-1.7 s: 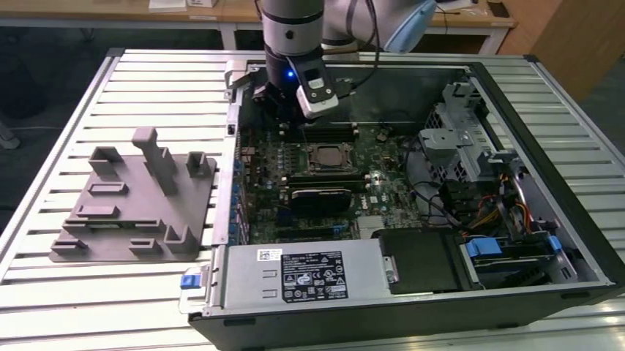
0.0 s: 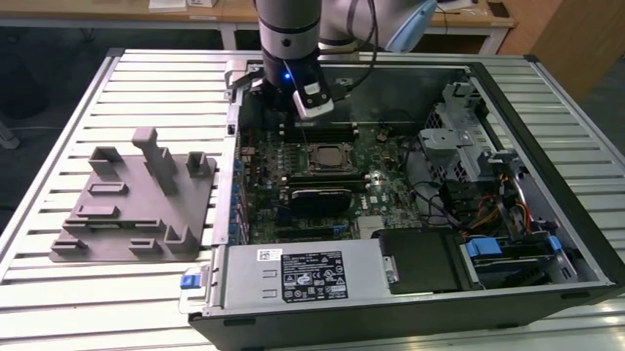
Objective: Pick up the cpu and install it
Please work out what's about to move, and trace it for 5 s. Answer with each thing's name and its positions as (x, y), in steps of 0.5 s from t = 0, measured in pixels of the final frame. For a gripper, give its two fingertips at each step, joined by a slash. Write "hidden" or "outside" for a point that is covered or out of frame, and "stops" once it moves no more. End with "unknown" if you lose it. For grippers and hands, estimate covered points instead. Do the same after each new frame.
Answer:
metal CPU socket lever: (304, 136) (309, 136) (315, 137) (320, 137) (324, 137) stops
gripper: (292, 126)/(292, 126) (300, 126)/(300, 126) (309, 126)/(309, 126) (318, 126)/(318, 126) (319, 126)/(319, 126) (321, 127)/(321, 127) (325, 128)/(325, 128) (327, 130)/(327, 130) (328, 133)/(327, 133) stops

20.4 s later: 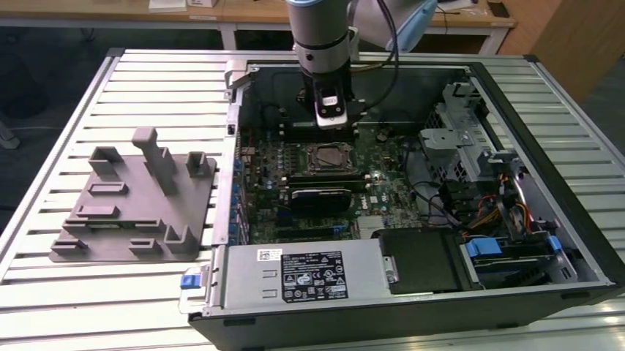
gripper: (334, 137)/(333, 137) (333, 137)/(333, 137) (330, 140)/(329, 140) (328, 144)/(328, 144) (328, 149)/(328, 149) (326, 153)/(326, 153) stops

